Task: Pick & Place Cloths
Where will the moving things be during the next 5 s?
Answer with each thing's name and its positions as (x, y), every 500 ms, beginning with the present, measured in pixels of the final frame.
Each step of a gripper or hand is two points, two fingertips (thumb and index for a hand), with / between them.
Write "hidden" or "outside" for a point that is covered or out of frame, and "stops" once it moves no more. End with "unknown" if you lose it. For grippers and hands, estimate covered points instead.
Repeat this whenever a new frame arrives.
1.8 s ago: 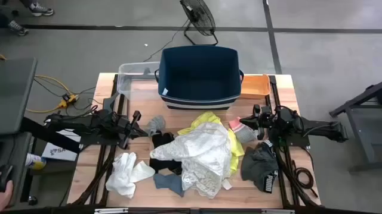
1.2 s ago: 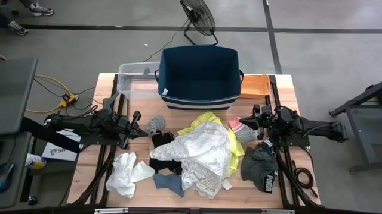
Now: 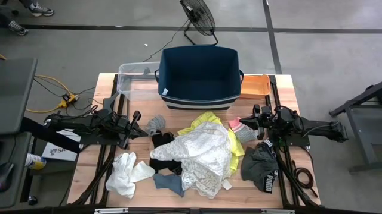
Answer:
robot's right gripper: (239, 120)/(239, 120) (239, 120)/(239, 120) (240, 122)/(240, 122) (236, 117)/(236, 117) (226, 125)/(226, 125) (218, 140)/(218, 140) (213, 147)/(213, 147) (211, 154)/(211, 148) (208, 159)/(206, 144) (204, 155)/(202, 142) (206, 147)/(205, 139)

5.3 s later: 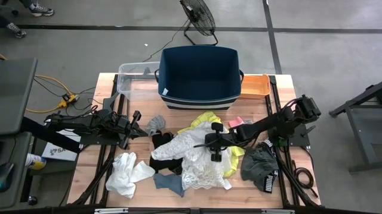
white lace garment: (196, 154) (191, 153) (186, 152) (181, 136) (185, 119) (196, 77) (204, 54) (208, 59) (200, 72) (199, 78) (200, 83)
robot's right gripper: (205, 144)/(205, 142) (193, 144)/(193, 144) (185, 134)/(185, 134) (184, 121)/(184, 121) (195, 84)/(195, 84) (212, 30)/(212, 30) (223, 2)/(224, 2) (210, 25)/(211, 25) (194, 50)/(195, 50) (195, 65)/(195, 65) (201, 72)/(201, 72)

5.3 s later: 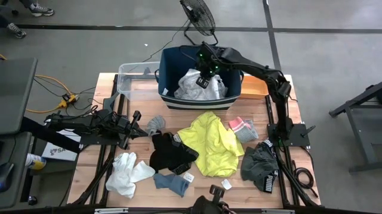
robot's right gripper: (202, 77)/(202, 76) (201, 82)/(201, 82) (200, 84)/(201, 84) (197, 85)/(203, 83) (201, 74)/(206, 71) (211, 77)/(216, 74) (217, 105)/(222, 99) (216, 132)/(216, 122) (212, 148)/(210, 139) (213, 154)/(209, 146) (213, 151)/(208, 143)

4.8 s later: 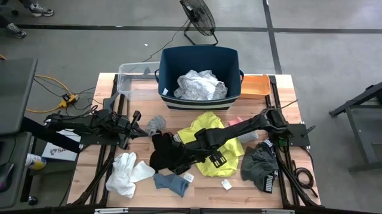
yellow garment: (213, 145) (213, 145) (214, 144) (216, 143) (207, 150) (210, 145) (205, 138) (195, 122) (190, 95) (191, 70) (199, 56)
robot's right gripper: (213, 154)/(208, 147) (215, 149)/(209, 140) (219, 147)/(213, 138) (216, 143)/(215, 141) (206, 145)/(206, 144) (209, 138)/(209, 137) (210, 130)/(210, 129) (199, 115)/(199, 114) (195, 84)/(195, 83) (198, 57)/(199, 55) (204, 40)/(205, 39)

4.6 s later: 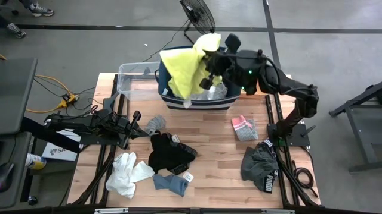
yellow garment: (193, 66) (201, 53) (204, 67) (205, 76) (205, 81) (204, 81) (202, 82) stops
hand on the right: outside outside outside outside (230, 207)/(233, 200) (226, 202)/(230, 196) (222, 198)/(227, 191) (229, 204)/(235, 194) outside outside outside
robot's right gripper: (199, 52)/(200, 51) (206, 39)/(207, 38) (206, 51)/(206, 50) (207, 64)/(207, 63) (203, 67)/(204, 67) (197, 73)/(197, 72) (197, 72)/(199, 69) (200, 66)/(207, 56) (217, 73)/(226, 62) (242, 98)/(251, 87) (253, 126)/(258, 113)

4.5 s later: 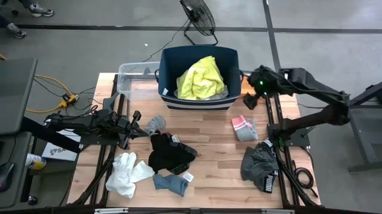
pink and gray socks: (245, 128) (245, 128) (245, 128) (245, 128) (246, 129) (247, 130) hidden (251, 133) (249, 111) (253, 88) (260, 73)
robot's right gripper: (242, 98)/(251, 87) (253, 126)/(258, 113) (250, 140)/(250, 127) (250, 141)/(247, 129) (250, 139)/(247, 131) (251, 134)/(251, 133) (254, 129)/(254, 129) (254, 114)/(254, 114) (252, 97)/(252, 97) (263, 76)/(263, 76) (271, 63)/(272, 63)

